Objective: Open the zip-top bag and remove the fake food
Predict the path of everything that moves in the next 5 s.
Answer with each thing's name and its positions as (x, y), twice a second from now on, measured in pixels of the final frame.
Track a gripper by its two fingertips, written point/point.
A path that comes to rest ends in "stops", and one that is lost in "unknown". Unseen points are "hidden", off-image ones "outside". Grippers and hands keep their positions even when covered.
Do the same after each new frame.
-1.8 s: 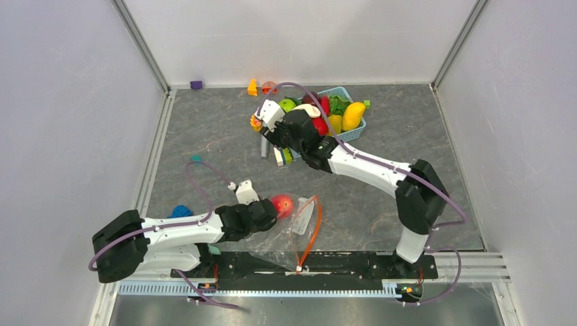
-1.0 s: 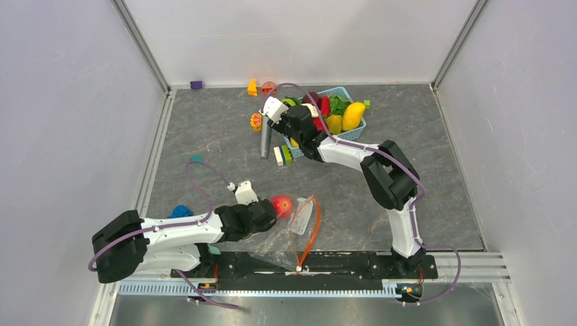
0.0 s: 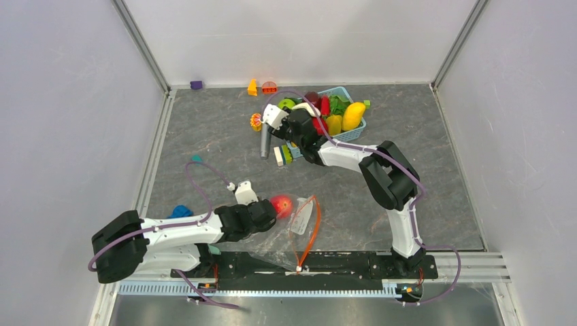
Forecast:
robot's left gripper: (266, 219)/(266, 219) (266, 219)/(266, 219) (266, 219)/(266, 219) (265, 219)/(265, 219) (256, 217)/(270, 212) (251, 199)/(270, 188) (263, 197)/(284, 188) (276, 196)/(282, 194) (280, 197)/(280, 197) stops
robot's right gripper: (283, 126)/(290, 115) (282, 128)/(294, 110) (278, 127)/(292, 107) (285, 115)/(306, 101) (320, 202)/(329, 193) (306, 223)/(310, 214) (302, 224)/(306, 217) (300, 227)/(304, 219) (300, 233)/(305, 222) (300, 235)/(304, 220) (306, 254)/(305, 239)

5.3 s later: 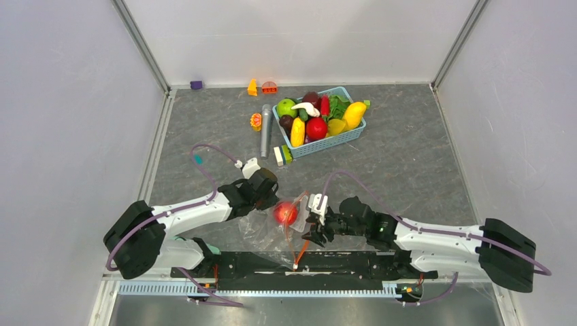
red fake apple: (286, 213) (286, 213) (286, 214) (290, 215) (295, 216) (303, 220) (305, 211) (318, 152) (329, 103) (329, 106) (329, 108)
robot's right gripper: (301, 237)/(305, 222) (294, 232)/(299, 210) (285, 228)/(292, 203) (276, 226)/(283, 202) (283, 225)/(289, 204) (296, 230)/(299, 205) (302, 240)/(299, 210) (305, 156)/(320, 137) (315, 99)/(334, 88) (319, 107)/(337, 96) (319, 109)/(337, 98)

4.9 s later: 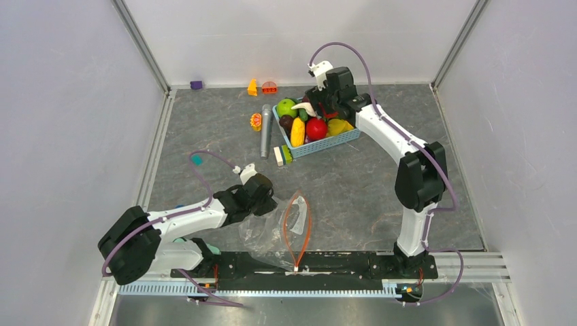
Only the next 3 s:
clear zip-top bag with orange zipper: (277, 230) (277, 230) (277, 230) (274, 224) (266, 210) (258, 196) (254, 189)
robot's left gripper: (276, 204)/(276, 204) (276, 204)/(276, 204) (276, 204)/(276, 204) (275, 202)/(275, 202) (247, 169)/(255, 163) (220, 169)/(242, 156) (217, 185)/(239, 173)
robot's right gripper: (319, 108)/(337, 97) (317, 113)/(336, 101) (316, 112)/(336, 100) (318, 98)/(341, 86) (349, 107)/(378, 98) (363, 153)/(390, 147) (360, 165)/(387, 160)

